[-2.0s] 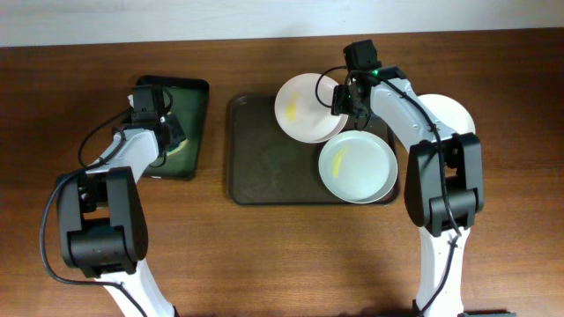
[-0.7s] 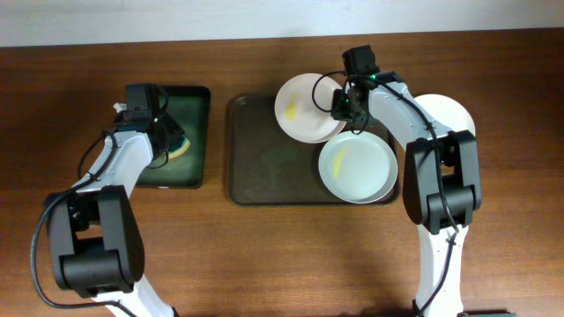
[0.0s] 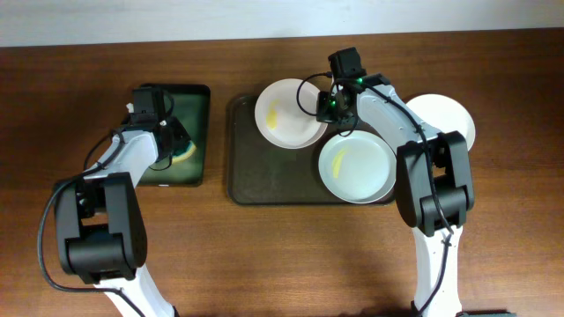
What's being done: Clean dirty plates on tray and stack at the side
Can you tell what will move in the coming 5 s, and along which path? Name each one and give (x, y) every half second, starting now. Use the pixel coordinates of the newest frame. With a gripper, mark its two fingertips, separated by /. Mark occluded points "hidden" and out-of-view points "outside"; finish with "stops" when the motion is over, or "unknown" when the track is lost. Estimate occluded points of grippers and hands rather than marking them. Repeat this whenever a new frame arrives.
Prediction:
pale pink plate: (292, 114) (287, 130) (280, 148) (277, 155) (276, 158) (274, 159) (272, 161) (272, 161) (272, 162) (272, 163) (293, 137)
green and yellow sponge: (178, 143) (178, 118) (210, 121) (247, 129) (269, 135) hidden hidden hidden (259, 157) (232, 126) (208, 127)
robot's left gripper: (173, 140)/(173, 140) (170, 116)/(170, 116) (205, 118)/(205, 118) (249, 127)/(249, 127) (268, 139)/(268, 139) (272, 155)/(272, 155) (237, 151)/(237, 151) (260, 141)/(260, 141) (260, 156)/(260, 156) (226, 148)/(226, 148) (210, 126)/(210, 126)
robot's right gripper: (326, 115)/(326, 115) (319, 134)/(319, 134) (313, 149)/(313, 149) (313, 151)/(313, 151) (310, 153)/(310, 153) (310, 153)/(310, 153) (304, 155)/(304, 155) (306, 155)/(306, 155) (306, 155)/(306, 155) (304, 156)/(304, 156) (324, 131)/(325, 131)

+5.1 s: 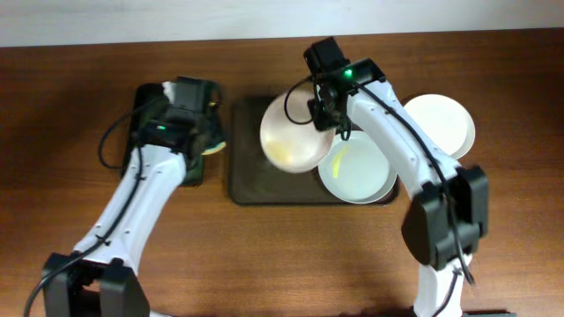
pale pink plate: (298, 130) (286, 88) (337, 91) (387, 94) (441, 106) (436, 126) stops
pale blue-green plate: (358, 166) (358, 166) (358, 166) (358, 166) (358, 166) (358, 166) (356, 166) (347, 163) (337, 160) (330, 158) (325, 156)
green and yellow sponge: (204, 129) (172, 142) (171, 143) (171, 144) (170, 144) (170, 144) (170, 143) (171, 143) (172, 142) (173, 142) (208, 140)
robot's left gripper: (200, 128)/(200, 128) (166, 141)/(166, 141) (163, 144)/(163, 144) (163, 144)/(163, 144) (163, 144)/(163, 144) (163, 142)/(163, 142) (163, 143)/(163, 143) (163, 142)/(163, 142) (163, 142)/(163, 142) (168, 141)/(168, 141) (208, 139)/(208, 139)
robot's right gripper: (333, 113)/(333, 113) (312, 76)/(312, 76) (291, 70)/(291, 69) (341, 86)/(342, 86) (480, 122)/(480, 123) (443, 130)/(457, 138) (386, 157)/(410, 163) (381, 175)/(396, 180) (379, 178)/(384, 180) (359, 170)/(368, 172) (357, 160)/(361, 161)

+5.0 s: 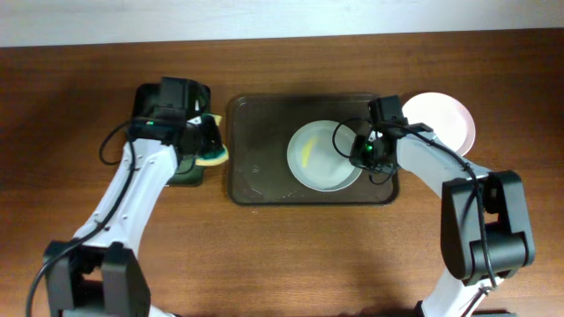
pale blue-green plate: (325, 156) (311, 157) (309, 161) (307, 166) (301, 166) (302, 167) (302, 167) (299, 166) (302, 168) (319, 122) (306, 95)
green and yellow sponge: (208, 140) (265, 148) (283, 152) (301, 157) (293, 158) (288, 146) (293, 160) hidden (234, 113) (186, 134) (169, 141)
robot's left gripper: (208, 139)/(208, 139) (265, 145)/(265, 145) (301, 153)/(301, 153) (306, 156)/(306, 156) (284, 155)/(284, 155) (280, 137)/(280, 137) (293, 163)/(293, 163) (267, 154)/(267, 154) (237, 120)/(237, 120) (174, 134)/(174, 134) (164, 140)/(164, 140)
robot's right gripper: (357, 160)/(361, 161) (344, 160)/(344, 160) (340, 162)/(340, 162) (339, 162)/(340, 162) (336, 164)/(336, 164) (336, 165)/(337, 165) (336, 164)/(337, 165) (335, 165)/(335, 165) (336, 168)/(336, 168) (362, 112)/(362, 112) (329, 76)/(329, 76)

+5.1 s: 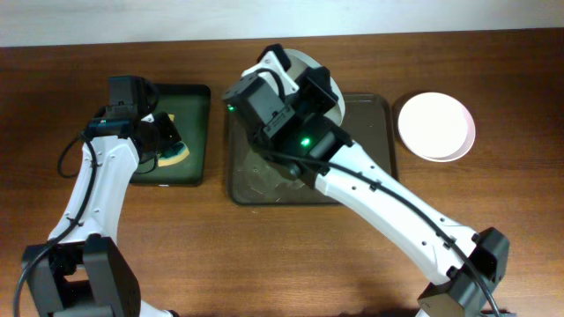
pale blue-green plate: (301, 92) (302, 94) (315, 120) (315, 144) (329, 104) (337, 92) (337, 91) (408, 100) (447, 111) (437, 126) (437, 126)
green and yellow sponge: (168, 141) (168, 141) (174, 141) (194, 142) (184, 141) (164, 145) stops
robot's left gripper: (164, 140)/(164, 140) (164, 140)/(164, 140) (166, 141)/(166, 141) (198, 143)/(198, 143) (181, 138)/(181, 138) (162, 144)/(162, 144) (147, 152)/(180, 135) (146, 146)/(181, 126) stops
robot's right gripper: (323, 72)/(323, 72) (310, 73)/(311, 73) (354, 115)/(354, 115) (346, 146)/(346, 146) (370, 93)/(370, 93) (361, 78)/(361, 78) (359, 77)/(359, 77) (430, 100)/(431, 100) (479, 144)/(479, 145) (463, 132)/(474, 144) (452, 153)/(489, 177)

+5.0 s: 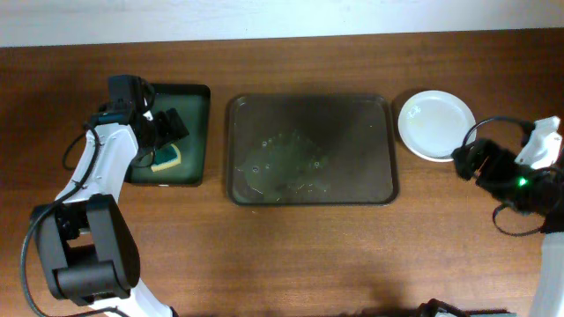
robot's left gripper: (146, 149)/(181, 130) (146, 149)/(181, 130) (147, 149)/(182, 130) (147, 149)/(182, 130) (147, 149)/(182, 130) (147, 150)/(182, 130) (147, 150)/(182, 130) (148, 164)/(183, 144) (154, 167)/(197, 158) (148, 195)/(195, 193) (150, 197)/(197, 197)
robot's right gripper: (452, 153)/(489, 177) (440, 173)/(478, 197) (394, 161)/(439, 157) (376, 197)/(419, 182) (378, 196)/(422, 183) (393, 192)/(438, 189) stops

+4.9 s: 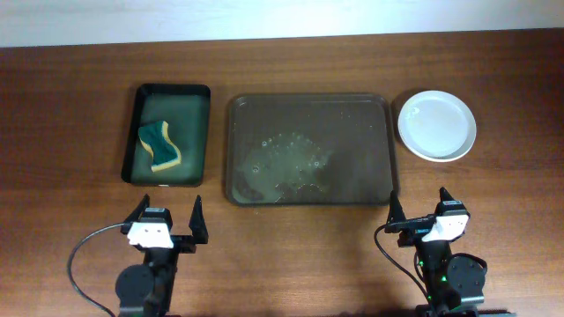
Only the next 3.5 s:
robot's left gripper: (149, 196)/(197, 196) (145, 195)/(193, 195) (143, 201)/(192, 200) (135, 203)/(184, 198) stops

